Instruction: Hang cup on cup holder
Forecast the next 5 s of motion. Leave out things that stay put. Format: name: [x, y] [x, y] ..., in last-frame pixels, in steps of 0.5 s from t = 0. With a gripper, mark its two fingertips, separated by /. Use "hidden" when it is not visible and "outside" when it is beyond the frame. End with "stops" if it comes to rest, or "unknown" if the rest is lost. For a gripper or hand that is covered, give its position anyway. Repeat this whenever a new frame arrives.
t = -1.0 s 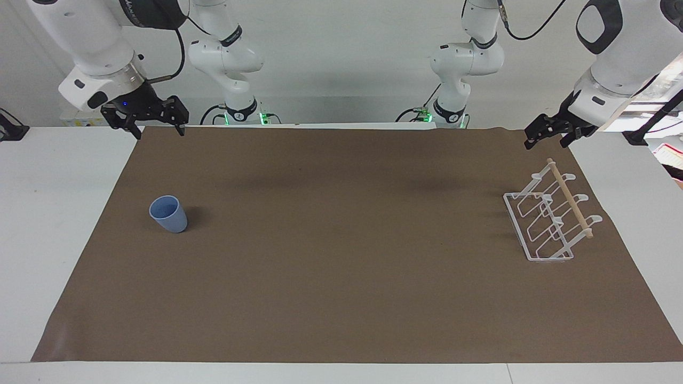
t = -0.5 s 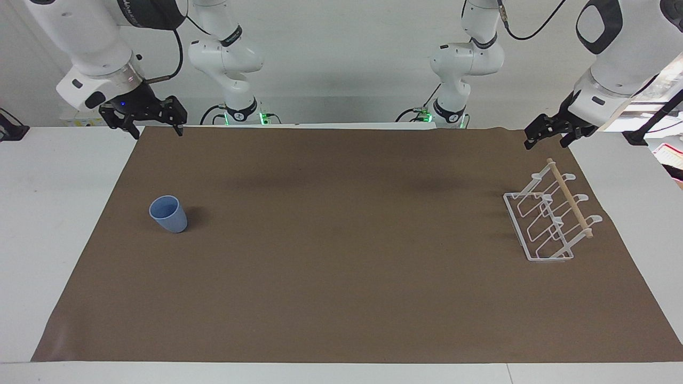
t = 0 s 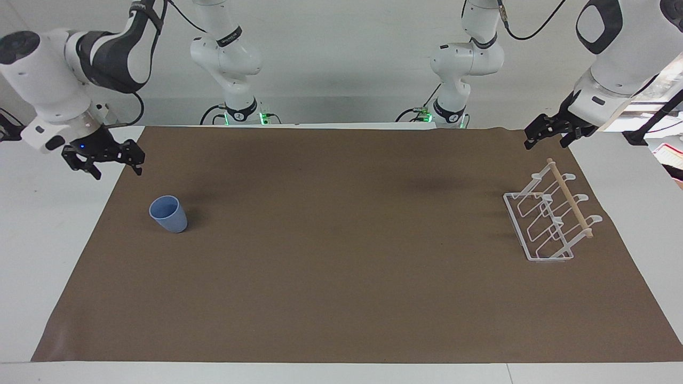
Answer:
blue plastic cup: [169, 214] [169, 214] [169, 214] [169, 214] [167, 209] [209, 182] [286, 155] [359, 148] [389, 147] [385, 149] [384, 149]
robot's left gripper: [529, 146]/[563, 144] [529, 146]/[563, 144] [529, 146]/[563, 144] [524, 145]/[557, 143] [525, 146]/[555, 139] [505, 157]/[517, 138] [451, 152]/[447, 125] [420, 150]/[412, 121] [406, 169]/[400, 140] [399, 169]/[395, 147] [398, 169]/[395, 147]
robot's right gripper: [101, 177]/[139, 173] [123, 202]/[156, 197] [130, 212]/[161, 207] [144, 217]/[163, 214] [155, 214]/[157, 214] [200, 179]/[201, 178] [281, 161]/[281, 160] [352, 157]/[353, 156] [381, 153]/[382, 152] [378, 157]/[379, 156] [374, 159]/[381, 152]

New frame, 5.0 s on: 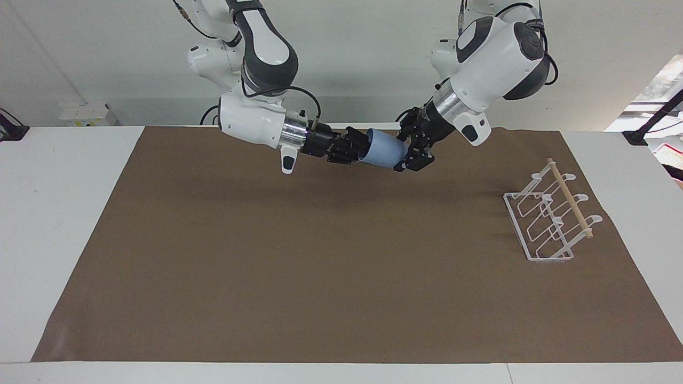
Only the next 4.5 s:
blue plastic cup: [384, 149] [446, 178] [519, 192] [554, 197] [569, 210] [568, 217] [564, 222] [554, 225] [547, 228] [544, 228]
robot's left gripper: [398, 169]/[395, 147] [468, 193]/[461, 171] [542, 201]/[538, 178] [574, 205]/[569, 180] [587, 222]/[581, 197] [585, 228]/[579, 203] [593, 237]/[584, 205] [605, 230]/[605, 196] [582, 208]/[600, 181] [548, 167]/[575, 151]
robot's right gripper: [374, 159]/[381, 152] [278, 184]/[288, 173] [185, 184]/[213, 176] [134, 135]/[174, 134] [136, 131]/[176, 131] [130, 134]/[170, 134] [127, 136]/[167, 136] [126, 134]/[166, 135] stops

